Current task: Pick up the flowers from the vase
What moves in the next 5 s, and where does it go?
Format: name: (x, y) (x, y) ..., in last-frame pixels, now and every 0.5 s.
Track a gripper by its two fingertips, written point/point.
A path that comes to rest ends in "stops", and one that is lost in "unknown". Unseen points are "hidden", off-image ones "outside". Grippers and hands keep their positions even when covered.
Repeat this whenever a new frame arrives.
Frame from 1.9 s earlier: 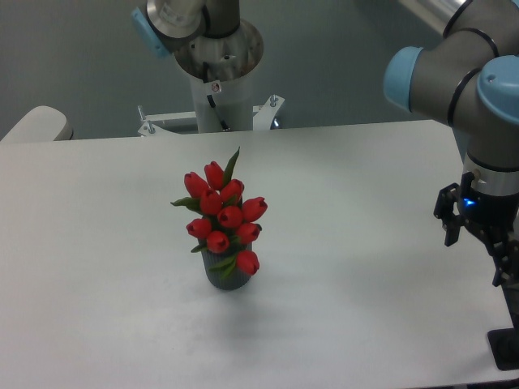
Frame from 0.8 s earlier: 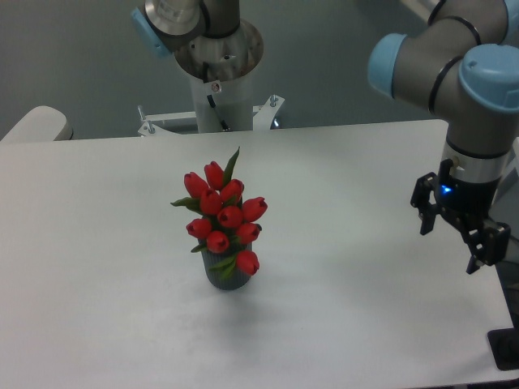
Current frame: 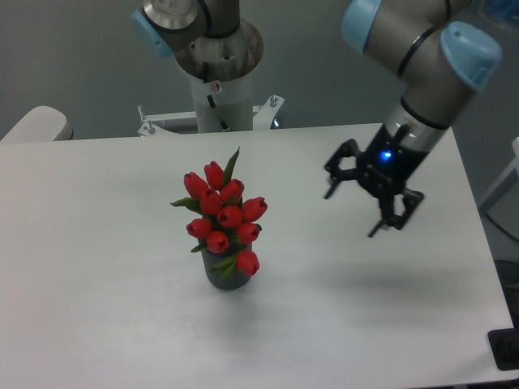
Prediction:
gripper: (372, 231)/(331, 197) (307, 218)/(268, 185) (275, 211)/(239, 177) (252, 220)/(218, 186) (248, 228)/(214, 193) (253, 233)/(218, 198) (252, 233)/(217, 199) (244, 239)/(211, 204) (239, 245)/(206, 209) (229, 245)/(208, 221) (228, 241)/(214, 226)

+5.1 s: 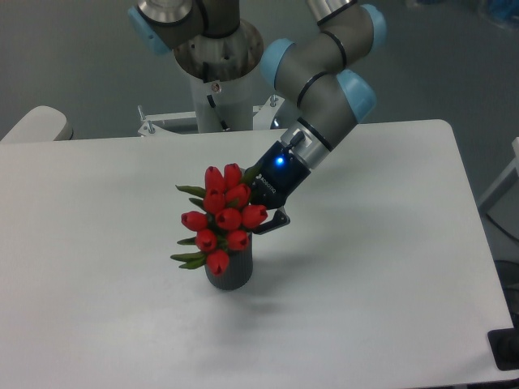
red tulip bouquet: (222, 219) (235, 215) (244, 196) (250, 173) (274, 161) (342, 184) (410, 207) (437, 246) (442, 259) (438, 261) (434, 264)
gripper: (229, 241)/(215, 226) (239, 241)/(223, 225) (244, 222)/(226, 207) (246, 206)/(225, 190) (260, 191)/(235, 174) (284, 183)/(257, 166) (395, 241)/(368, 226) (430, 279)/(403, 267) (439, 283)/(412, 271) (435, 285)/(408, 274) (434, 287)/(408, 275)

